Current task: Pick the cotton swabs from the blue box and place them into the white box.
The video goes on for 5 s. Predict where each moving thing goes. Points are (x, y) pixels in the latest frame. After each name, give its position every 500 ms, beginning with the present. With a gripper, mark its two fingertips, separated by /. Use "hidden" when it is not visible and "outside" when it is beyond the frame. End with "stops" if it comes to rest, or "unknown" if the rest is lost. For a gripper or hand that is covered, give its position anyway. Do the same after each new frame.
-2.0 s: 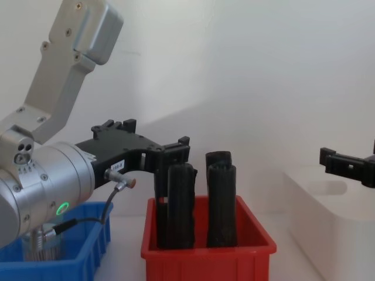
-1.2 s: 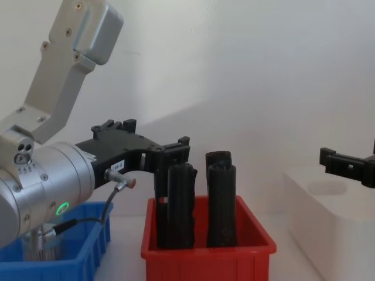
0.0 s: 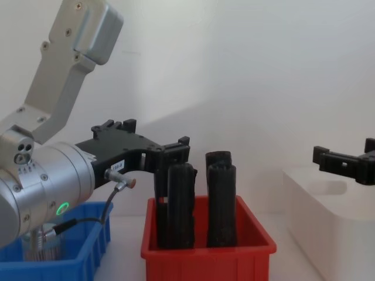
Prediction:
black garbage bag roll: (222, 213) (222, 213) (222, 213) (222, 213) (222, 213) (222, 213) (220, 209) (218, 204) (216, 200) (225, 159) (260, 123)
right gripper: (317, 155)/(369, 146) (287, 153)/(330, 148) (255, 163)/(295, 157) (223, 172)/(260, 167) (210, 181)/(240, 176) (203, 187)/(230, 177) (204, 181)/(227, 173) (204, 176)/(223, 169) (204, 170)/(220, 164) (214, 125)/(231, 121) (249, 88)/(266, 84)

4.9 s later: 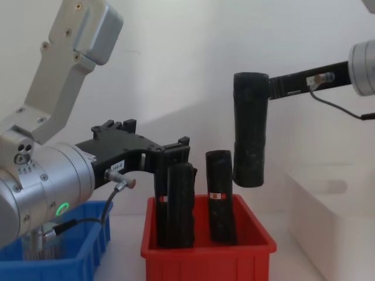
black garbage bag roll: (250, 129) (299, 98) (347, 91) hidden hidden (374, 120) (374, 194) (353, 222) (358, 223) stops
left gripper: (131, 126)/(185, 144) (131, 126)/(185, 144) (131, 126)/(185, 144) (131, 126)/(185, 144) (131, 126)/(185, 144) (131, 126)/(185, 144) (131, 126)/(185, 144) (131, 126)/(185, 144) (111, 119)/(165, 138) (79, 130)/(131, 148) (44, 160)/(94, 177)
right gripper: (240, 94)/(256, 90) (287, 64)/(305, 61) (334, 62)/(353, 58) outside outside outside (373, 105)/(374, 98) (362, 112)/(374, 104) stops

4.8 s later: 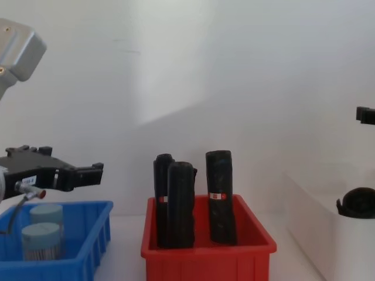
cotton swab jar with light blue lid: (43, 253) (43, 253) (43, 253) (43, 253) (43, 253) (43, 253) (43, 253) (43, 253) (44, 253) (46, 252) (48, 237)
left gripper: (47, 153)/(98, 170) (39, 172)/(88, 189) (31, 190)/(78, 207) (25, 207)/(70, 224) (27, 214)/(70, 231) (27, 220)/(70, 239) (27, 223)/(70, 242) (25, 226)/(68, 245) (28, 230)/(65, 246) (33, 233)/(62, 245) (35, 217)/(64, 229)

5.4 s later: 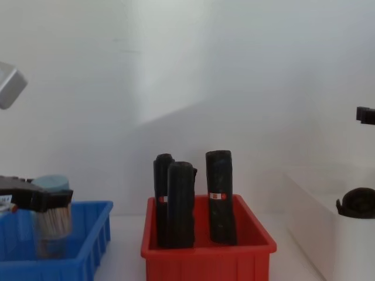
cotton swab jar with light blue lid: (52, 207) (82, 140) (126, 94) (168, 71) (204, 58) (206, 55) (217, 69) (226, 78) (230, 84) stops
left gripper: (40, 186)/(69, 196) (65, 121)/(94, 128) (105, 76)/(135, 80) (146, 53)/(177, 56) (183, 39)/(215, 42) (185, 36)/(218, 40) (197, 47)/(231, 56) (207, 56)/(241, 66) (212, 61)/(245, 72) stops
right gripper: (360, 114)/(374, 105) (357, 113)/(374, 105) (338, 112)/(370, 106) (311, 112)/(349, 106) (285, 112)/(319, 103) (255, 116)/(283, 97) (238, 121)/(261, 95) (231, 121)/(252, 94) (223, 119)/(247, 92) (220, 116)/(242, 92) (219, 113)/(238, 93)

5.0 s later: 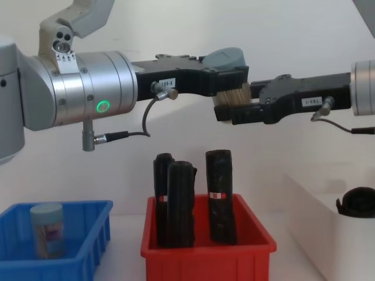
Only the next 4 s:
cotton swab jar with light blue lid: (229, 85) (229, 84) (245, 84) (288, 85) (334, 90) (374, 111) (374, 118) hidden hidden
left gripper: (211, 62)/(244, 74) (202, 62)/(249, 76) stops
right gripper: (219, 113)/(238, 93) (218, 112)/(238, 92) (235, 111)/(254, 91) (276, 111)/(299, 92) (323, 114)/(345, 97) (368, 129)/(374, 117) (360, 134)/(374, 124) (343, 133)/(374, 126) (337, 131)/(374, 124)

